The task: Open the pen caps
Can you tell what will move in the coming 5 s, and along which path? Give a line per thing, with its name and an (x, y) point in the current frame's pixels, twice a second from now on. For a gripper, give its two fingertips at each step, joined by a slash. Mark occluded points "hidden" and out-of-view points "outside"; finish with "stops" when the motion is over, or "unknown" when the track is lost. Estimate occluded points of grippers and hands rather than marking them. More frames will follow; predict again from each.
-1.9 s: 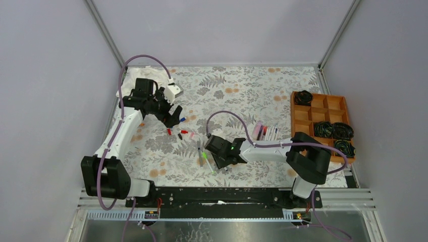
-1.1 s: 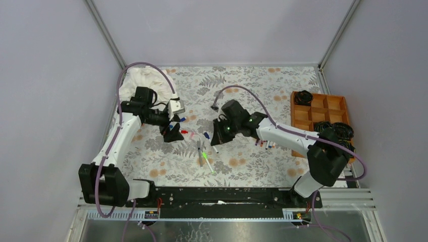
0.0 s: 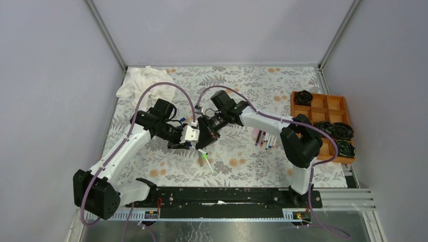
white pen with blue tip: (199, 150) (203, 146) (203, 145) (203, 146) (202, 145) (202, 143) (205, 142) (213, 142) (231, 146) hidden (269, 139)
robot's left gripper: (191, 145)/(190, 149) (191, 146)/(191, 148) (190, 146)/(190, 147) (192, 141)/(190, 151) (194, 143)/(192, 151) (193, 145)/(193, 147) (195, 140)/(195, 141) (195, 136)/(194, 138) (182, 143)/(182, 144) (174, 131)/(174, 132) (171, 118)/(181, 130)
robot's right gripper: (196, 149)/(197, 149) (193, 150)/(196, 151) (194, 151)/(195, 152) (196, 152)/(196, 152) (194, 150)/(194, 150) (194, 151)/(195, 151) (199, 147)/(200, 147) (207, 146)/(207, 146) (222, 145)/(222, 145) (251, 138)/(252, 139) (267, 132)/(268, 132)

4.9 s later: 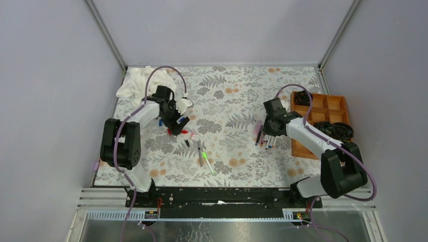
white pen with green tip: (209, 164) (209, 164) (209, 164) (209, 164) (209, 164) (209, 161) (212, 154) (211, 151) (206, 153) (207, 151) (206, 149)
green pen cap: (204, 155) (204, 155) (204, 155) (204, 155) hidden hidden (207, 143) (204, 145) (198, 148) stops
robot's left gripper: (171, 120)/(180, 132) (172, 106)/(183, 118) (173, 112)/(184, 123) (175, 116)/(185, 126) (172, 117)/(182, 127) (172, 116)/(182, 126) (179, 125)/(184, 137) (196, 136)/(193, 153) (198, 145)/(195, 156) (195, 152)/(195, 153) (195, 150)/(195, 151)
robot's right gripper: (266, 132)/(267, 132) (268, 133)/(272, 134) (263, 128)/(271, 130) (213, 146)/(221, 143) (205, 161)/(211, 157) (210, 160)/(212, 159) (218, 153)/(218, 153) (205, 150)/(205, 150) (201, 151)/(201, 151) stops

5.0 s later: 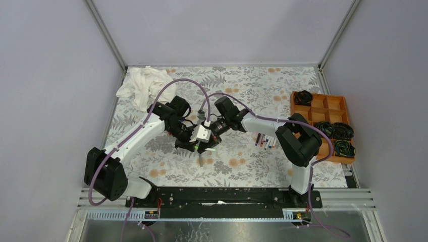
white pen with green tip: (206, 149) (211, 144) hidden hidden (266, 138) (266, 138) (266, 138) hidden hidden hidden hidden
green pen cap: (196, 147) (199, 140) hidden hidden hidden (180, 139) (180, 139) (180, 139) (180, 139) (180, 139) hidden
robot's left gripper: (195, 150)/(195, 151) (196, 140)/(195, 140) (178, 132)/(178, 132) (182, 131)/(183, 133) (181, 117)/(187, 132) (170, 90)/(183, 105) (162, 92)/(178, 102) (167, 100)/(181, 111) (168, 101)/(181, 112) (170, 108)/(181, 121) (186, 127)/(189, 145)
robot's right gripper: (199, 152)/(199, 152) (204, 146)/(204, 146) (220, 153)/(220, 153) (253, 130)/(253, 130) (267, 130)/(267, 130) (262, 128)/(271, 129) (215, 145)/(225, 141) (197, 157)/(205, 153) (204, 155)/(205, 154) (209, 156)/(209, 156) (210, 156)/(210, 156)

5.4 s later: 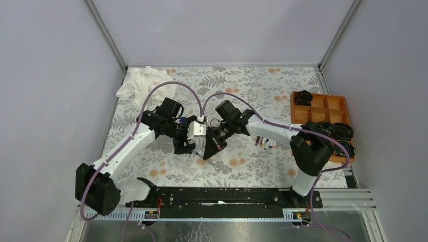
grey pen: (203, 155) (204, 155) (205, 154) (211, 150) hidden hidden (272, 137) stops
grey pen cap: (195, 152) (195, 152) (195, 151) hidden hidden hidden (188, 135) stops
robot's left gripper: (194, 136)/(193, 153) (195, 149)/(195, 153) (194, 154)/(194, 154) (195, 150)/(195, 150) (178, 136)/(178, 136) (183, 132)/(183, 132) (183, 125)/(187, 131) (182, 110)/(191, 124) (178, 108)/(188, 122) (159, 106)/(174, 114) (158, 114)/(173, 118)
robot's right gripper: (205, 159)/(205, 159) (204, 156)/(204, 156) (197, 157)/(200, 157) (201, 155)/(201, 155) (218, 159)/(218, 159) (256, 131)/(257, 131) (268, 131)/(268, 131) (267, 130)/(270, 131) (265, 126)/(271, 128) (271, 115)/(289, 122) (285, 116)/(304, 121)

